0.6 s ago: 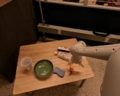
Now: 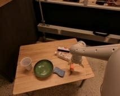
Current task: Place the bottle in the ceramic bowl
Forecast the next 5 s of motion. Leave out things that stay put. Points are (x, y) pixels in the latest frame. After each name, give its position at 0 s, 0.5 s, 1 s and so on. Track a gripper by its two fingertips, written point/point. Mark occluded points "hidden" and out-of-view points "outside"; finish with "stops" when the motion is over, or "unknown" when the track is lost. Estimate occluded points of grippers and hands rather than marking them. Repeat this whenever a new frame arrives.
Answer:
clear plastic bottle with white cap: (63, 56) (63, 56) (63, 56) (63, 56) (63, 56) (63, 56) (63, 56) (63, 56) (63, 57) (63, 58) (55, 67)
robot's right gripper: (69, 64)/(82, 65) (69, 64)/(82, 65) (69, 64)/(82, 65) (69, 64)/(82, 65) (65, 59)/(77, 57) (58, 53)/(68, 48) (59, 53)/(67, 47) (59, 57)/(67, 52) (61, 58)/(64, 56) (61, 57)/(62, 57) (54, 66)/(54, 66)

